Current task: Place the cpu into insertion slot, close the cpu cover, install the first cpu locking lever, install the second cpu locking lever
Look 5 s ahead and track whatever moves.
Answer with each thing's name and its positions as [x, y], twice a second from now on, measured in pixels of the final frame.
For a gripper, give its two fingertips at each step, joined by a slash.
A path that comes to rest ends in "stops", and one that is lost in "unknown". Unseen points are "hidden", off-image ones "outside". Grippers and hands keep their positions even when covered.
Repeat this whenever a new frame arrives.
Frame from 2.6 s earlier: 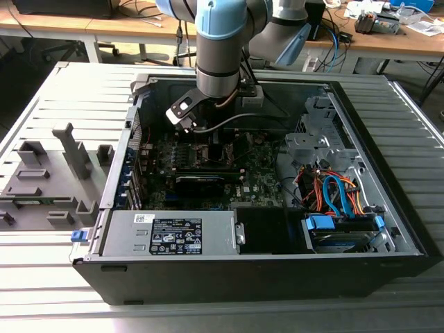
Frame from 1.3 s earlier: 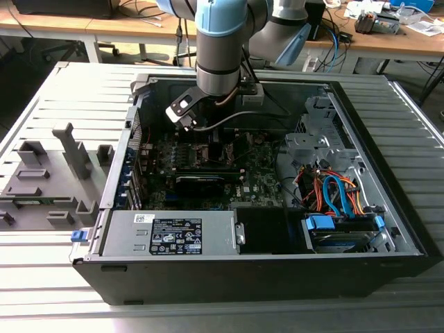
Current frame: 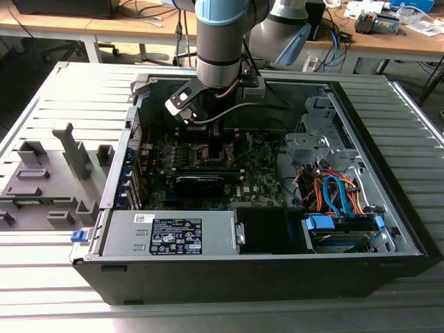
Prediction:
gripper: [214, 157]/[213, 141] [214, 156]/[213, 144] [214, 151]/[214, 151] [215, 146]/[215, 146] [215, 137]/[215, 137] [215, 133]/[215, 133] [215, 133]/[215, 132] [215, 133]/[215, 132] [217, 133]/[217, 132] [222, 133]/[222, 133] [227, 132]/[227, 132]

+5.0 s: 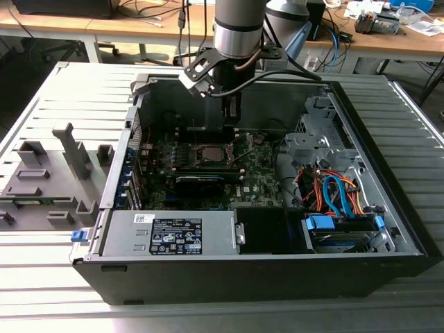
gripper: [227, 132]/[227, 132] [232, 133]/[232, 132] [238, 133]/[238, 132] [241, 133]/[241, 133] [245, 133]/[245, 133] [248, 133]/[248, 133] [252, 134]/[252, 134] [256, 135]/[256, 135] [258, 136]/[258, 136] [261, 138]/[261, 137] [261, 140]/[261, 139]

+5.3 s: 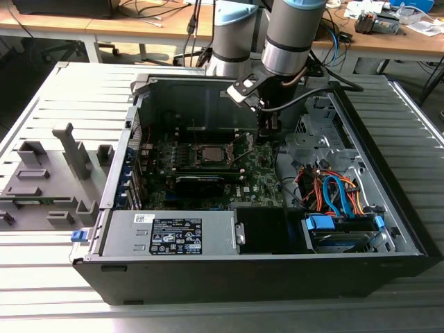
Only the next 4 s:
metal CPU socket cover: [241, 147] [241, 147] [240, 146] [238, 145] [236, 144] [232, 144] [226, 147] [221, 150] [215, 153]
gripper: [260, 142]/[260, 141] [259, 142]/[259, 142] [257, 142]/[257, 142] [252, 142]/[252, 142] [248, 142]/[248, 142] [243, 142]/[243, 142] [238, 142]/[238, 142] [233, 142]/[233, 142] [229, 142]/[229, 142]

